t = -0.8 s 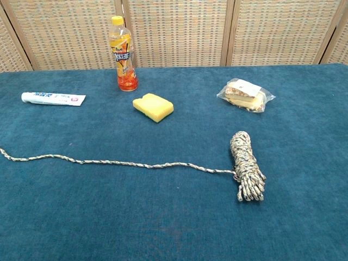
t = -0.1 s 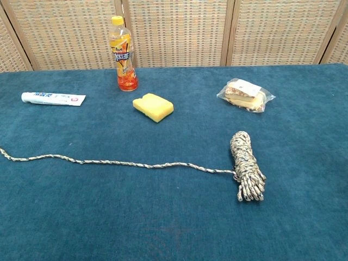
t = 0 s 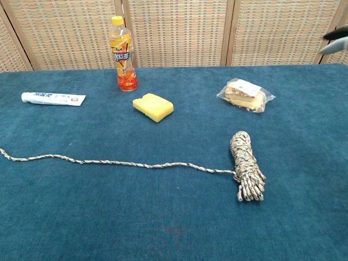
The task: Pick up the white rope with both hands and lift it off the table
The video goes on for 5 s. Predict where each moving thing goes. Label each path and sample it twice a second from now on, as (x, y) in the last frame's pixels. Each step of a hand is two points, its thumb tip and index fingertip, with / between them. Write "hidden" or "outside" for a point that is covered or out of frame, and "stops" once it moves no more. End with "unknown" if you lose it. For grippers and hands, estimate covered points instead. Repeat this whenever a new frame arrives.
white speckled rope bundle: (245, 166) (245, 166) (245, 166) (248, 168) (245, 151) (245, 145) (244, 145) (245, 146) (246, 146) (248, 146) (231, 117)
left robot hand: outside outside outside outside outside (4, 150)/(23, 123) (8, 157)/(21, 138) (16, 161)/(25, 150) (20, 162)/(26, 154) (21, 161)/(22, 156) (18, 143)/(18, 139)
right robot hand: (347, 82)/(321, 52) (271, 155)/(219, 138) (265, 163)/(221, 153) (262, 162)/(237, 156) (262, 145)/(242, 137) (264, 140)/(243, 130) (263, 140)/(242, 130) (264, 140)/(243, 130) (265, 140)/(244, 130) (267, 141)/(245, 131) (252, 117)/(233, 101)

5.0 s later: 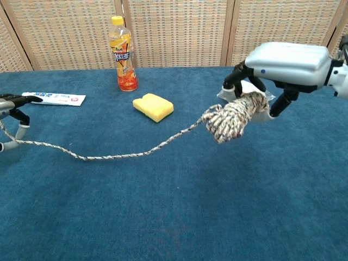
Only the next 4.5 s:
white speckled rope bundle: (231, 117) (207, 49) (181, 61) (164, 78) (152, 92) (141, 73) (160, 18) (192, 8) (201, 12) (203, 16)
left robot hand: (18, 143)/(18, 139) (20, 126)/(20, 121) (31, 86)/(31, 80) outside outside outside (78, 18)/(73, 11) (67, 58)/(64, 53) (60, 81)/(58, 76) (44, 80)/(55, 26)
right robot hand: (252, 117)/(233, 101) (224, 62)/(220, 36) (198, 71)/(196, 49) (179, 87)/(176, 67) (167, 102)/(162, 81) (156, 88)/(152, 63) (160, 20)/(161, 11) (186, 1)/(185, 0) (194, 6)/(192, 0) (194, 11)/(193, 0)

